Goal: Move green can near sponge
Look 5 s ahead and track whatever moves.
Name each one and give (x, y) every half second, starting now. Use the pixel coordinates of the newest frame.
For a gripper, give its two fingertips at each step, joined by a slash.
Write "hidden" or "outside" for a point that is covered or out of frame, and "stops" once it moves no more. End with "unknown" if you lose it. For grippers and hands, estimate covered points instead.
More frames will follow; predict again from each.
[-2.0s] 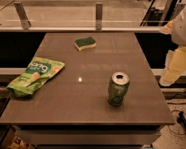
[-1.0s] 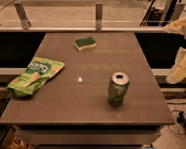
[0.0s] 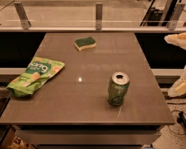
robot gripper: (165, 38)/(169, 94) (160, 44)/(162, 99) (153, 49)/(153, 102) (145, 53)/(145, 103) (137, 55)/(139, 104) (130, 56)/(134, 104) (124, 56)/(129, 104) (122, 58)/(127, 106) (120, 61)/(126, 109) (116, 67)/(120, 102) (112, 73)/(114, 95)

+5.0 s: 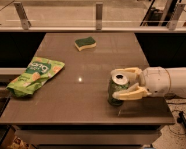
green soda can: (118, 89) (118, 89) (117, 89) (115, 80) (112, 70) (111, 57) (112, 46) (111, 40) (110, 33) (110, 30) (110, 33)
robot gripper: (112, 73)/(114, 95) (111, 75)/(113, 94) (110, 75)/(112, 94) (109, 66)/(109, 84) (108, 56)/(106, 74) (107, 43)/(104, 60) (109, 31)/(105, 47) (108, 26)/(104, 40) (108, 20)/(103, 33) (108, 18)/(103, 30) (109, 22)/(103, 33)

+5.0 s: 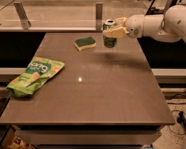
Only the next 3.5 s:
green soda can: (110, 33) (108, 36) (107, 38) (105, 40) (104, 40) stops
robot gripper: (109, 22)/(103, 33) (107, 25)/(102, 35) (106, 28)/(101, 37) (104, 30)/(99, 38) (103, 30)/(98, 38) stops

